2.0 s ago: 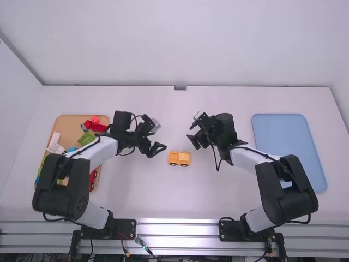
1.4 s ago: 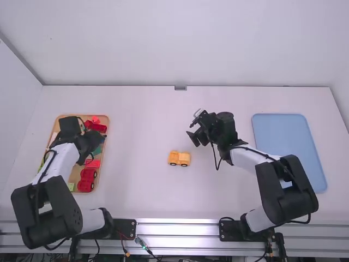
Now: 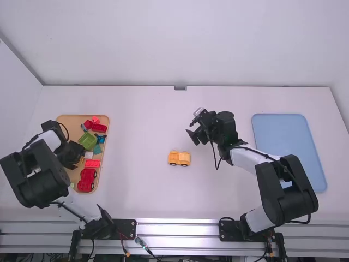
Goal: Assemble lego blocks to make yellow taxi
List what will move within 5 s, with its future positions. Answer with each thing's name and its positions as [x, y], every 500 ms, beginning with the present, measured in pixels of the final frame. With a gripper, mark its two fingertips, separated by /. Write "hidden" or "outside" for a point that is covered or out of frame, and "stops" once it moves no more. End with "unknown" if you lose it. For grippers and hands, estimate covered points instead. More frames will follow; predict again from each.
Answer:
small yellow lego block: [80, 160] [80, 160] [80, 160] [80, 159] [103, 123] [158, 122] [161, 128] [162, 128] [163, 128] [168, 127] [163, 136]
robot's left gripper: [76, 166]/[83, 156] [76, 170]/[82, 161] [78, 167]/[81, 162] [81, 164]/[84, 159] [102, 130]/[107, 127] [158, 123]/[160, 126] [163, 129]/[164, 133] [163, 130]/[165, 134] [164, 130]/[165, 134] [161, 126]/[167, 140] [127, 133]/[146, 133]
robot's right gripper: [187, 129]/[202, 114] [187, 130]/[202, 115] [187, 131]/[202, 115] [186, 129]/[202, 114] [180, 123]/[195, 110] [174, 123]/[175, 109] [168, 134]/[163, 120] [161, 133]/[159, 126] [161, 131]/[160, 126] [162, 124]/[163, 120] [163, 131]/[166, 127]

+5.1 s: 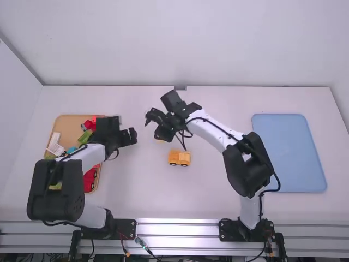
small yellow lego block: [161, 139] hidden [156, 156] [156, 156] [156, 156] stops
robot's left gripper: [118, 137]/[137, 133] [87, 135]/[106, 124] [74, 137]/[97, 128] [75, 140]/[98, 132] [83, 136]/[105, 129] [85, 136]/[106, 128] [104, 131]/[123, 132] [139, 127]/[150, 144] [158, 141]/[156, 160] [157, 147]/[155, 161] [157, 151]/[157, 157]
robot's right gripper: [156, 136]/[159, 131] [152, 149]/[153, 143] [153, 154]/[155, 148] [153, 159]/[154, 153] [152, 157]/[154, 149] [151, 159]/[156, 140] [164, 124]/[173, 106] [184, 130]/[199, 115] [200, 129]/[217, 119] stops

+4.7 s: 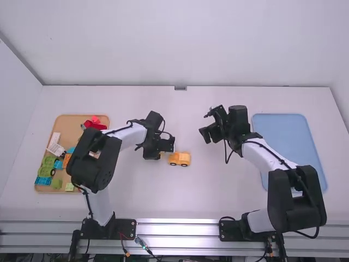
robot's left gripper: [157, 148]/[156, 159] [156, 151]/[157, 157] [156, 150]/[161, 150] [155, 156]/[158, 151] [151, 161]/[153, 147] [145, 167]/[152, 148] [141, 122]/[162, 130] [155, 130]/[149, 150] [155, 144]/[149, 165] [156, 144]/[153, 164] [156, 145]/[154, 164]
robot's right gripper: [200, 130]/[217, 119] [200, 130]/[217, 120] [199, 126]/[217, 115] [200, 128]/[217, 117] [200, 128]/[217, 117] [200, 128]/[217, 117] [200, 128]/[217, 117] [200, 128]/[217, 117] [194, 129]/[210, 116] [186, 152]/[192, 132] [185, 161]/[189, 139]

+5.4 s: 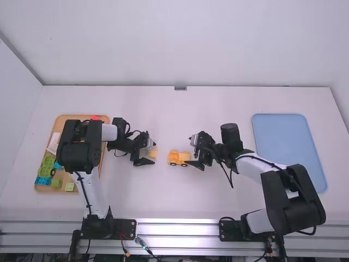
small yellow lego block: [152, 154] [152, 153] [151, 154] [152, 155] [160, 153] [173, 154] stops
robot's left gripper: [156, 145]/[154, 163] [155, 148]/[154, 157] [155, 151]/[155, 156] [155, 153]/[154, 158] [164, 151]/[163, 156] [178, 152]/[176, 158] [178, 150]/[177, 155] [178, 150]/[177, 155] [178, 150]/[178, 155] [179, 147]/[178, 153] [178, 151]/[178, 156]
robot's right gripper: [185, 161]/[189, 139] [184, 161]/[189, 139] [184, 161]/[189, 139] [184, 161]/[189, 139] [184, 163]/[188, 141] [183, 165]/[187, 145] [181, 166]/[183, 148] [181, 163]/[183, 152] [181, 159]/[183, 148] stops

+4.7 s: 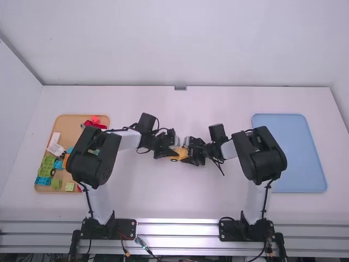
robot's left gripper: [178, 148]/[178, 154] [178, 150]/[178, 155] [178, 150]/[178, 157] [178, 143]/[178, 163] [179, 142]/[178, 157] [177, 149]/[177, 149] [178, 154]/[178, 154] [178, 153]/[178, 153] [176, 138]/[177, 145] [153, 115]/[170, 128] [110, 130]/[132, 128]
robot's right gripper: [181, 160]/[182, 148] [181, 161]/[182, 149] [181, 161]/[182, 149] [181, 161]/[182, 149] [181, 161]/[182, 149] [181, 161]/[182, 149] [181, 161]/[182, 150] [181, 161]/[182, 149] [181, 161]/[182, 149] [181, 163]/[183, 144] [190, 155]/[196, 135]

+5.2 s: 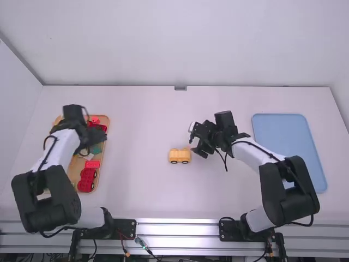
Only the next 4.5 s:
orange lego block: hidden hidden hidden [69, 160] hidden hidden hidden [97, 121] [143, 118] [161, 120]
robot's left gripper: [82, 145]/[104, 136] [54, 163]/[73, 153] [60, 159]/[75, 158] [62, 161]/[73, 161] [65, 164]/[75, 164] [66, 164]/[73, 163] [66, 160]/[72, 159] [99, 124]/[105, 126] [148, 118]/[150, 124] [164, 120]/[165, 126]
robot's right gripper: [191, 149]/[198, 129] [194, 139]/[202, 119] [194, 135]/[203, 115] [193, 132]/[202, 112] [192, 131]/[201, 111] [192, 132]/[200, 111] [189, 129]/[198, 109] [178, 117]/[188, 97] [168, 122]/[169, 100] [161, 125]/[160, 111]

